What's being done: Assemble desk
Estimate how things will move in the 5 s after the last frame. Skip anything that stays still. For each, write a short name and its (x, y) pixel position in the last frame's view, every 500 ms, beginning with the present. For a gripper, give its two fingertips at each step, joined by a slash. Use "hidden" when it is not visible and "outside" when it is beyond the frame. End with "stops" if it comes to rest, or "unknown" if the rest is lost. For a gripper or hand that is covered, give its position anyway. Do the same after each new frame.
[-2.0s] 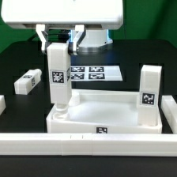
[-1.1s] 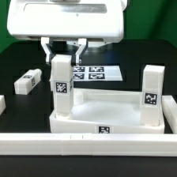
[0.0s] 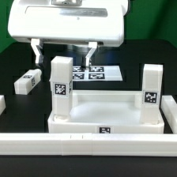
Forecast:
white desk leg: (62, 89) (61, 89) (61, 89) (61, 89) (61, 89) (61, 89) (61, 89) (65, 89) (71, 89) (73, 89) (74, 90)
white desk top: (106, 113) (106, 113) (106, 113) (106, 113) (106, 113) (107, 113) (107, 113) (111, 113) (116, 112) stops
white desk leg: (152, 95) (152, 95) (152, 95) (152, 95) (152, 95) (152, 95) (153, 95) (157, 94) (163, 92) stops
gripper: (45, 66)/(80, 68) (34, 58)/(70, 61) (34, 56)/(71, 58) (47, 63)/(84, 62) (43, 71)/(80, 70) (49, 72)/(70, 71) (51, 72)/(68, 71) (53, 71)/(68, 72) (63, 71)/(72, 74) (71, 71)/(75, 75) (66, 70)/(87, 76)

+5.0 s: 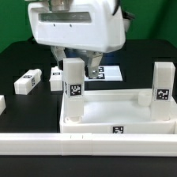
gripper: (66, 70)/(87, 76) (62, 72)/(95, 74) (54, 77)/(92, 76) (56, 79)/(89, 77) (64, 78)/(81, 78) (62, 77)/(78, 79) (63, 77)/(73, 80) (66, 77)/(72, 81) (62, 76)/(85, 82) (59, 79)/(94, 81) (56, 79)/(94, 78)

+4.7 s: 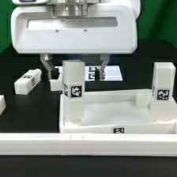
white desk leg: (74, 91) (74, 91) (74, 92) (73, 92) (73, 92) (73, 93) (72, 94) stops
gripper: (58, 79)/(94, 80) (58, 79)/(91, 78) (65, 79)/(82, 78) (65, 79)/(81, 79) (64, 79)/(77, 80) (67, 78)/(73, 82) (66, 77)/(77, 83) (58, 78)/(86, 82) (54, 79)/(90, 80) (52, 80)/(90, 78) (63, 80)/(80, 79)

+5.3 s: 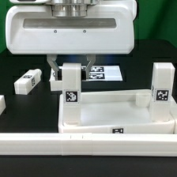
white desk leg: (72, 95) (72, 95) (72, 95) (72, 96) (72, 96) (72, 96) (72, 96) (71, 98) stops
white desk top: (115, 114) (116, 115) (117, 116) (118, 116) (118, 116) (118, 116) (117, 117) (117, 117) stops
white desk leg: (162, 93) (163, 94) (165, 96) (166, 97) (166, 97) (166, 97) (166, 98) (167, 98) (167, 99) stops
gripper: (63, 80)/(80, 80) (63, 79)/(77, 81) (71, 79)/(79, 82) (69, 78)/(82, 84) (60, 78)/(91, 82) (57, 80)/(95, 81) (61, 82)/(89, 81) (64, 82)/(81, 82) (65, 82)/(80, 84) (72, 82)/(81, 85) (72, 81)/(83, 86)

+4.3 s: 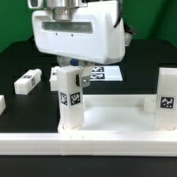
gripper: (69, 82)/(80, 85) (74, 82)/(81, 85) (64, 80)/(90, 86) (54, 81)/(91, 83) (52, 81)/(91, 80) (61, 81)/(81, 80) (63, 81)/(80, 81) (63, 80)/(76, 82) (68, 79)/(75, 83) (61, 78)/(85, 85) (57, 79)/(93, 83)

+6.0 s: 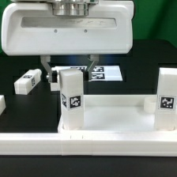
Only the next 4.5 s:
gripper: (50, 82)/(88, 81) (61, 81)/(78, 81) (63, 81)/(79, 83) (66, 80)/(76, 83) (68, 79)/(74, 83) (59, 79)/(84, 86) (52, 81)/(89, 83) (52, 82)/(91, 81) (58, 82)/(83, 81) (62, 82)/(79, 82)

